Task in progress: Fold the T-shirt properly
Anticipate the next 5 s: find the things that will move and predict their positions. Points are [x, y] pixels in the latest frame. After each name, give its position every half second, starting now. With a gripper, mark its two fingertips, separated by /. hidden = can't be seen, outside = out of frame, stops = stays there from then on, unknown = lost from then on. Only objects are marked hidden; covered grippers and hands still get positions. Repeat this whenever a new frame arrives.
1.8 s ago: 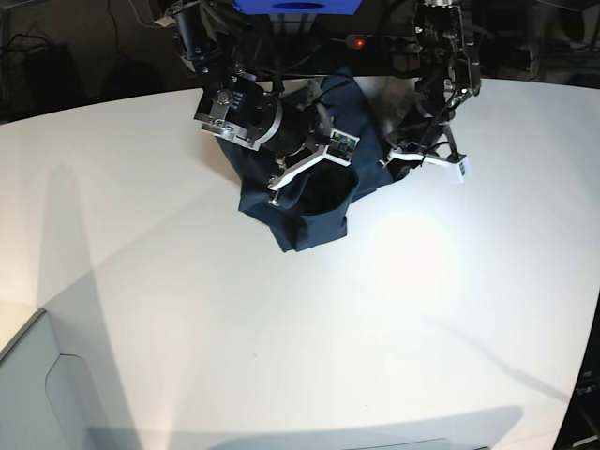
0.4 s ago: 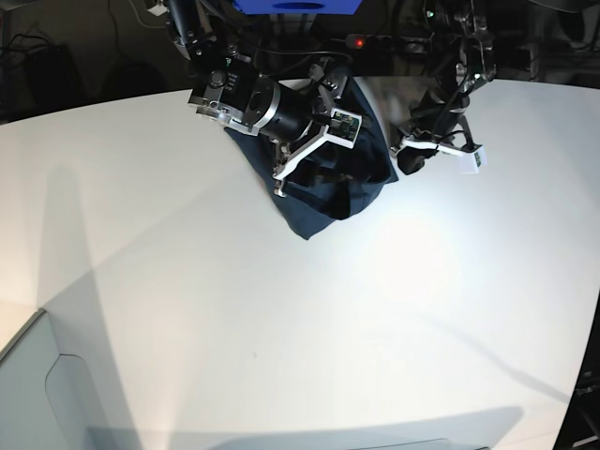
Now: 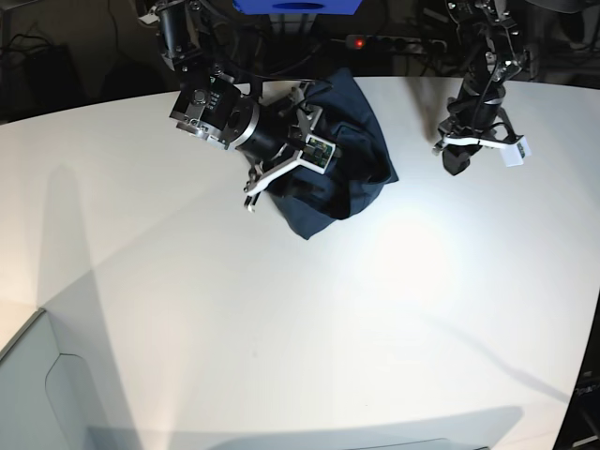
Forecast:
robot's left gripper: [464, 172]/[464, 172] [468, 171]/[468, 171] [489, 170]/[489, 170] [502, 168]/[502, 168] [508, 160]/[501, 167] [480, 142]/[471, 156] [418, 108]/[407, 124] [386, 120]/[373, 136] [382, 135]/[368, 150] [380, 134]/[366, 149] [383, 141]/[366, 155]
robot's right gripper: [329, 168]/[312, 199] [317, 159]/[316, 161] [337, 117]/[336, 119] [351, 84]/[341, 121] [322, 151]/[303, 184] [263, 211]/[236, 239] [250, 218]/[223, 246] [251, 217]/[223, 244] [276, 229]/[276, 230] [283, 236]/[282, 237] [251, 254]/[250, 255]

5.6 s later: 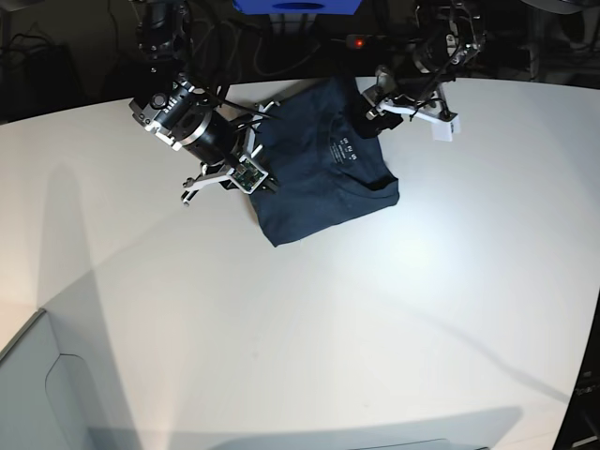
dark blue T-shirt: [317, 161] [316, 161] [315, 161] [310, 167] [299, 183] [262, 190] [251, 196] stops
robot's left gripper: [395, 119]/[377, 132] [403, 115]/[385, 127] [402, 132]/[383, 145] [370, 138]/[366, 141] [371, 191]/[366, 192] [302, 254]/[299, 250] [253, 258]/[253, 252] [253, 335]/[248, 308] [468, 295]/[446, 278] [526, 212]/[502, 204] [523, 194]/[499, 187]
robot's right gripper: [264, 200]/[263, 201] [249, 185]/[248, 186] [254, 197]/[253, 198] [249, 194]/[248, 195] [186, 218]/[186, 218] [101, 217]/[100, 218] [90, 187]/[89, 187] [103, 186]/[102, 186] [154, 212]/[153, 212] [189, 183]/[188, 183] [191, 169]/[190, 169]

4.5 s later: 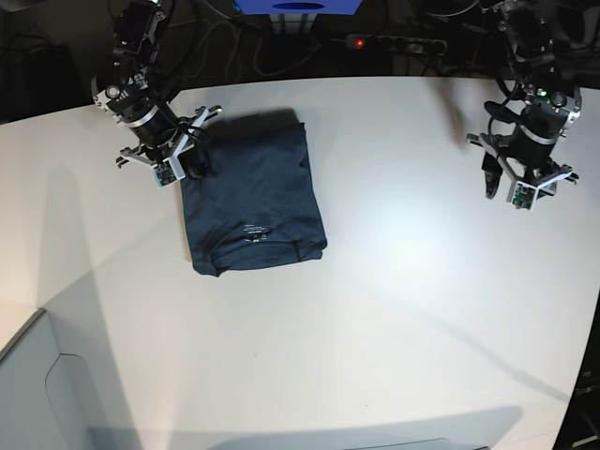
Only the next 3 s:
robot's left gripper: [526, 212]/[502, 204] [523, 194]/[499, 187] [512, 147]/[487, 142] [476, 48]/[476, 48] [430, 20]/[430, 20] [414, 14]/[414, 14] [413, 25]/[413, 25]
robot's right gripper: [189, 183]/[188, 183] [191, 169]/[190, 169] [171, 154]/[170, 154] [165, 59]/[165, 60] [192, 31]/[191, 31] [200, 37]/[199, 37] [158, 38]/[158, 38]

